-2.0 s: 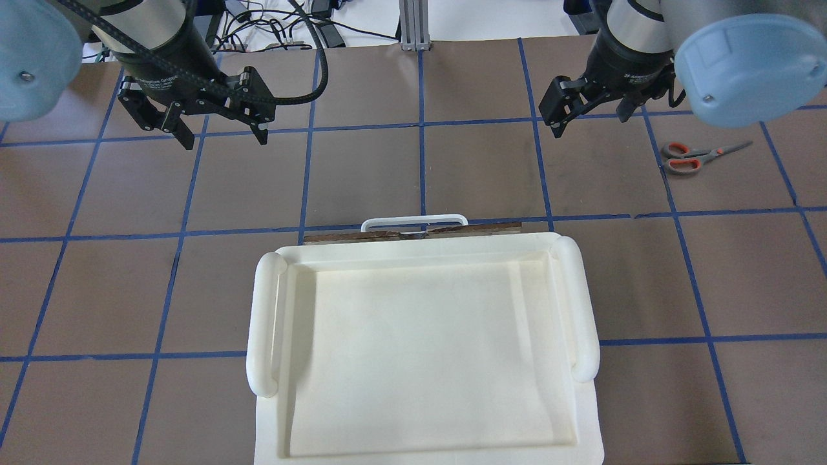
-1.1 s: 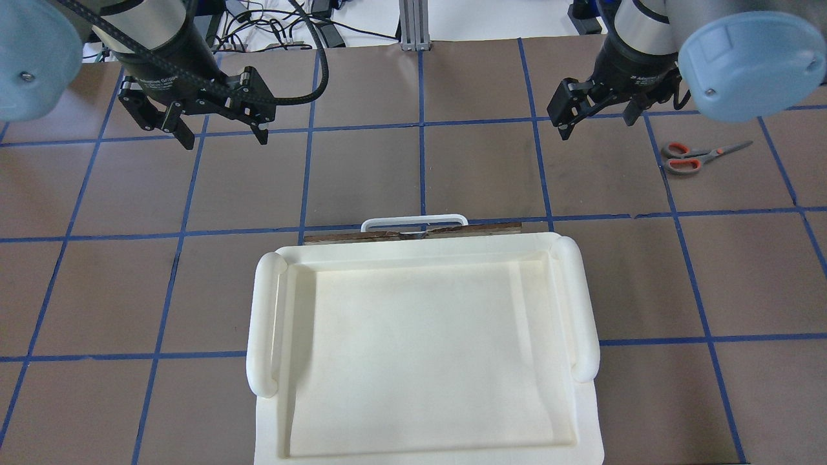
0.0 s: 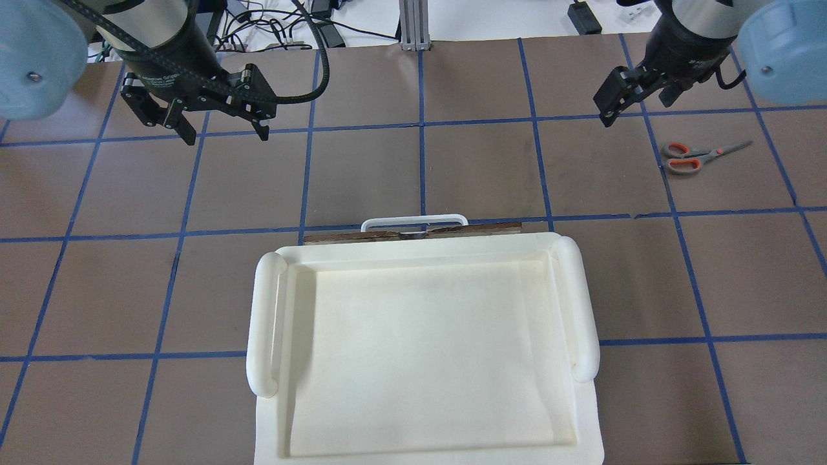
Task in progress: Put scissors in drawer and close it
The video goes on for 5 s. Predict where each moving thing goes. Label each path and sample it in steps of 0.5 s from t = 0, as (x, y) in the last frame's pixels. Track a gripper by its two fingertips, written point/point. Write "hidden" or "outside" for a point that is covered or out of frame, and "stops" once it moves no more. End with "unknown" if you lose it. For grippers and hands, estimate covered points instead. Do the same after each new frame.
wooden drawer with white handle: (415, 274) (415, 274) (415, 274) (415, 274) (415, 274) (415, 274) (415, 274) (415, 270) (416, 263) (417, 256) (417, 252)
robot's left gripper: (200, 134)/(266, 130) (205, 138)/(268, 130) (246, 182)/(298, 156) (304, 200)/(340, 160) (367, 206)/(384, 161) (407, 208)/(416, 165) (411, 232)/(420, 193) (412, 228)/(421, 189) (427, 188)/(435, 146) (427, 166)/(440, 121) (404, 170)/(448, 139)
robot's right gripper: (610, 119)/(665, 99) (629, 123)/(672, 93) (675, 127)/(697, 87) (710, 138)/(715, 95) (719, 155)/(711, 114) (723, 159)/(709, 119) (725, 156)/(708, 118) (718, 161)/(702, 126) (715, 168)/(699, 133) (715, 171)/(698, 137) (711, 166)/(702, 148)

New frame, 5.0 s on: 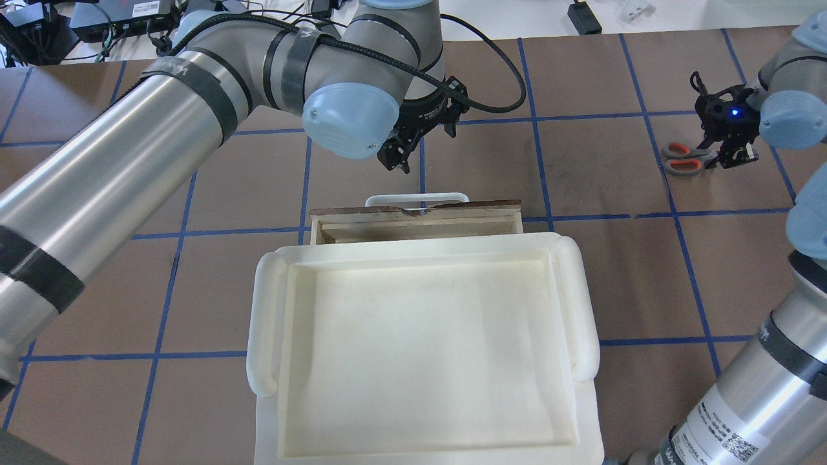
orange and grey scissors: (703, 158) (709, 152) (722, 134) (715, 116) (694, 106) (678, 102) (671, 103) (658, 104) (625, 108) (571, 121) (499, 142)
wooden drawer with white handle: (417, 252) (417, 252) (418, 250) (419, 235) (419, 229) (419, 227) (420, 222) stops
robot's left gripper: (402, 172)/(447, 144) (379, 214)/(435, 207) (379, 231)/(434, 226) (388, 205)/(441, 197) (388, 181)/(442, 172) (382, 208)/(435, 201) (390, 192)/(442, 184) (384, 170)/(437, 161) (326, 127)/(388, 121) (275, 126)/(340, 119) (257, 141)/(323, 132)
robot's right gripper: (712, 165)/(703, 149) (721, 157)/(715, 145) (732, 141)/(724, 128) (729, 122)/(721, 108) (702, 113)/(694, 98) (688, 113)/(681, 98) (683, 113)/(675, 98) (670, 111)/(662, 96) (649, 116)/(642, 100) (579, 130)/(574, 114) (508, 156)/(505, 139)

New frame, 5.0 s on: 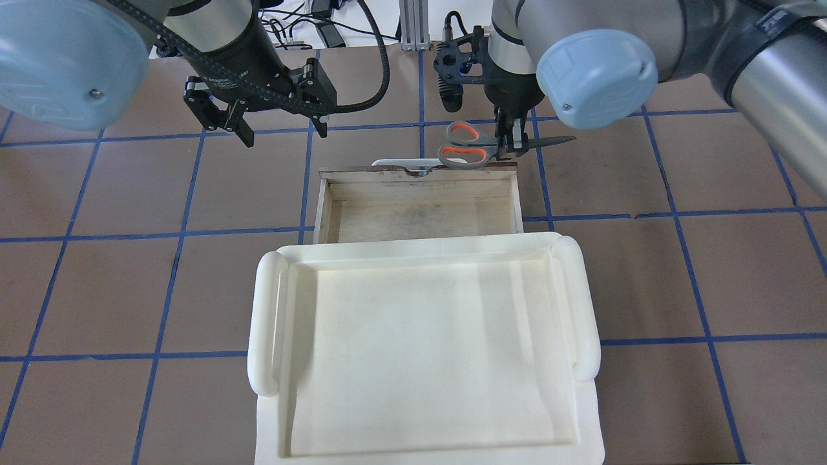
orange and grey scissors: (494, 143) (453, 171) (426, 190) (416, 204) (416, 211) (414, 219) stops
robot's left gripper: (256, 141)/(322, 132) (244, 140)/(311, 130) (240, 143)/(307, 132) (229, 144)/(296, 133) (225, 146)/(292, 134) (224, 150)/(291, 138) (224, 150)/(290, 140) (224, 149)/(291, 139) (225, 143)/(292, 135) (235, 130)/(300, 123) (268, 122)/(330, 113)
robot's right gripper: (504, 158)/(502, 141) (458, 186)/(458, 169) (428, 207)/(429, 191) (425, 220)/(426, 204) (422, 223)/(425, 184) (465, 177)/(486, 131) (532, 127)/(580, 98) (549, 122)/(606, 103) (554, 121)/(615, 103) (561, 126)/(623, 108) (576, 127)/(640, 113)

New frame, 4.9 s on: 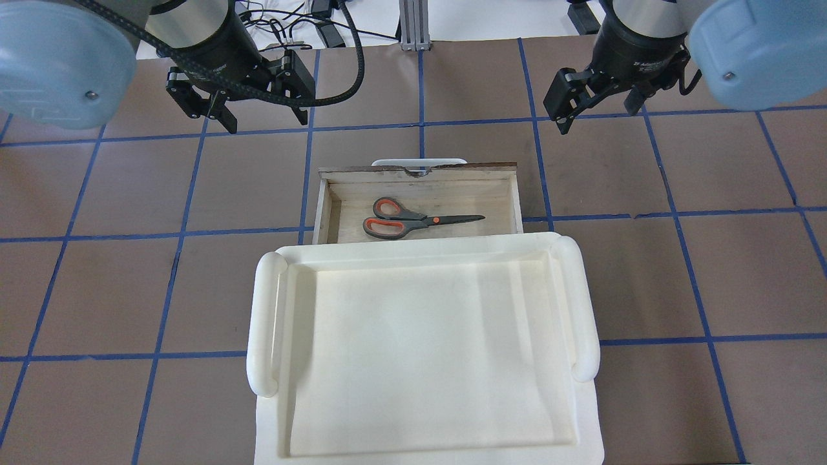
orange and grey scissors: (413, 221) (413, 221) (413, 221) (413, 221) (413, 221) (413, 224) (412, 230) (410, 245) hidden hidden hidden
wooden drawer with white handle: (419, 217) (419, 217) (419, 217) (419, 217) (419, 217) (418, 221) (418, 226) (417, 240) (417, 265) (419, 287) hidden
robot's left gripper: (255, 123)/(318, 114) (320, 126)/(376, 119) (377, 125)/(428, 121) (396, 139)/(444, 137) (397, 155)/(442, 155) (396, 167)/(441, 167) (399, 176)/(445, 177) (393, 188)/(441, 189) (384, 211)/(434, 213) (384, 244)/(435, 247) (381, 259)/(434, 264)
robot's right gripper: (571, 127)/(634, 112) (589, 129)/(653, 118) (590, 128)/(655, 117) (594, 131)/(659, 119) (595, 131)/(660, 119) (595, 132)/(660, 120) (596, 131)/(662, 119) (598, 130)/(664, 119) (599, 130)/(664, 118) (602, 129)/(667, 118) (607, 128)/(672, 118)

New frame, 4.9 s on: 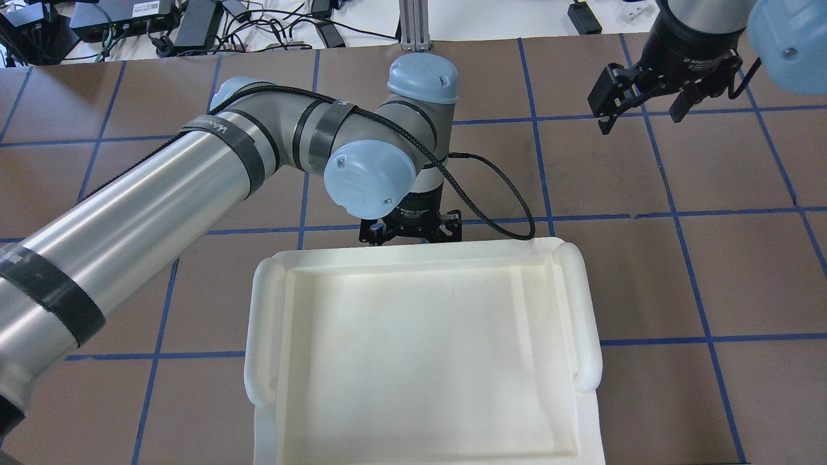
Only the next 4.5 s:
robot's left gripper: (381, 257)/(434, 261) (381, 247)/(435, 251) (369, 173)/(427, 171) (338, 155)/(406, 150) (287, 176)/(361, 168) (207, 165)/(282, 160) (169, 155)/(243, 151) (179, 141)/(250, 136) (184, 130)/(254, 124) (183, 132)/(254, 126)
robot's right gripper: (605, 129)/(670, 118) (609, 127)/(676, 118) (608, 126)/(675, 120) (606, 131)/(674, 125) (590, 141)/(658, 132) (587, 150)/(655, 141) stops

